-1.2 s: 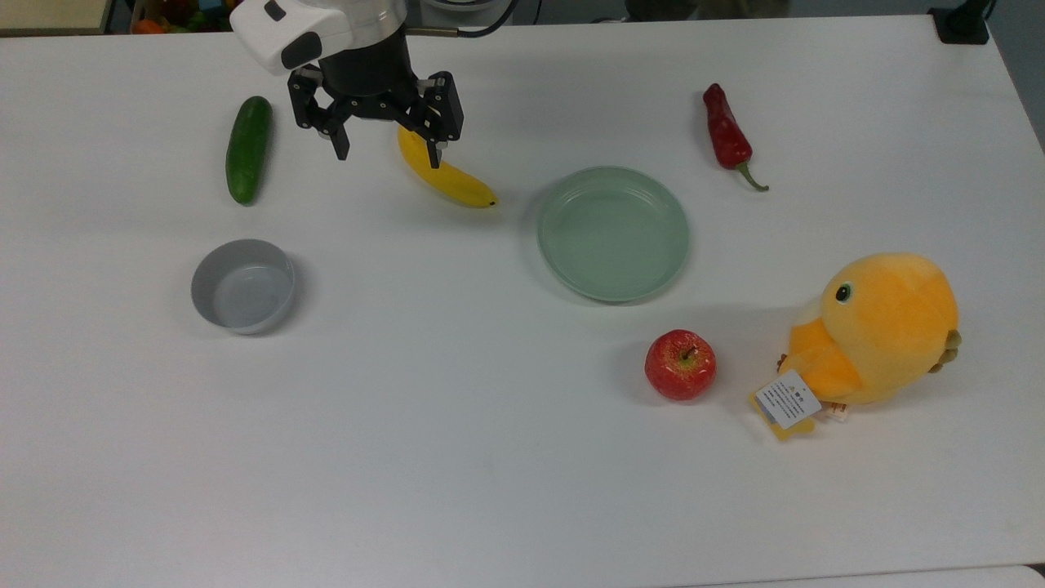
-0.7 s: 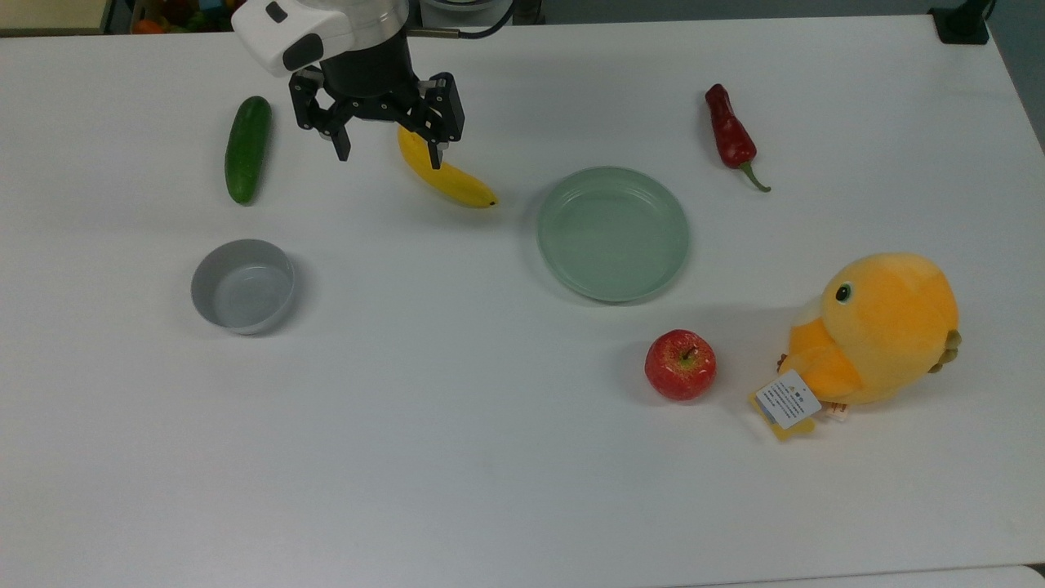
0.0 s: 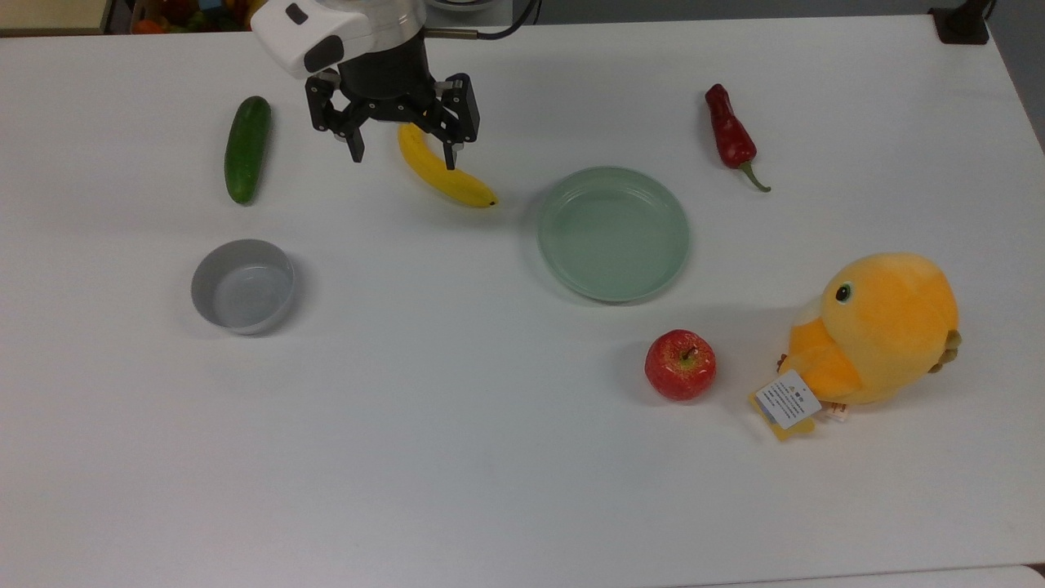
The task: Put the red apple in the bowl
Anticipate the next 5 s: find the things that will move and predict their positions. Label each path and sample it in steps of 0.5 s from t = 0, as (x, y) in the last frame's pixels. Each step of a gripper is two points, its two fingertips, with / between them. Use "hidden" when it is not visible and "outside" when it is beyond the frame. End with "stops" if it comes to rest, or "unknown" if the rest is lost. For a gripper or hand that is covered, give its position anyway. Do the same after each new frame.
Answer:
red apple: (681, 364) (681, 364) (681, 364) (681, 364) (681, 364) (681, 364) (678, 369) (650, 378) (446, 371) (290, 311) (241, 247)
gripper: (362, 159)/(446, 165) (449, 177)/(535, 179) (557, 242)/(639, 236) (645, 302)/(725, 293) (651, 355)/(728, 344) (647, 365)/(722, 355) (654, 373)/(709, 364) (627, 380)/(686, 374) (409, 373)/(471, 383) (245, 292)/(302, 311) (208, 228)/(261, 248)

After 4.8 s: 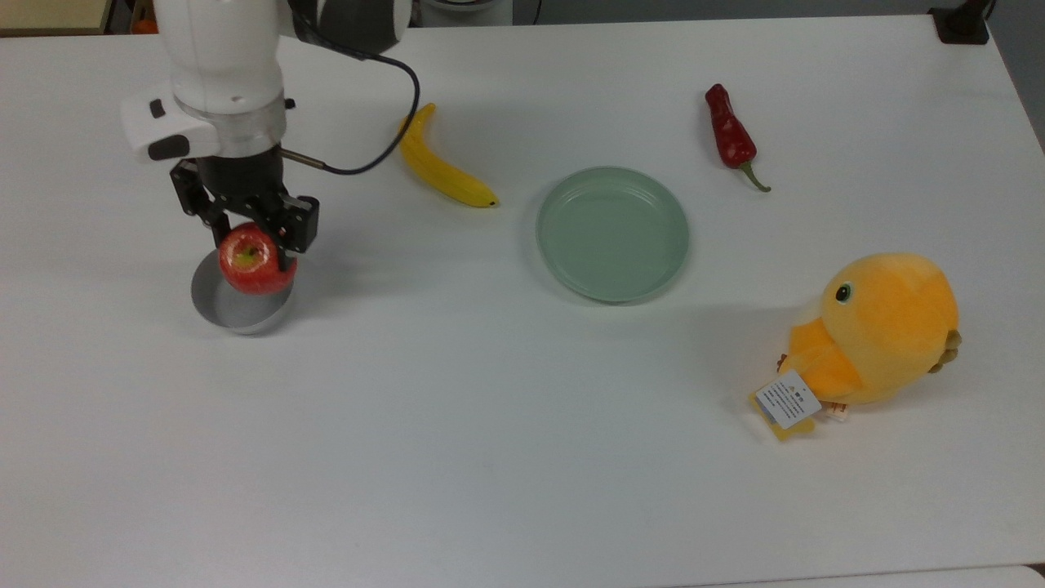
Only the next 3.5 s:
red apple: (256, 258) (228, 242) (235, 272) (247, 278) stops
gripper: (229, 248)/(283, 267) (201, 232)/(253, 252) (209, 264)/(264, 284) (207, 262)/(276, 287) (236, 224)/(310, 248) (342, 167)/(425, 183) (339, 101)/(426, 115) (355, 106)/(439, 119)

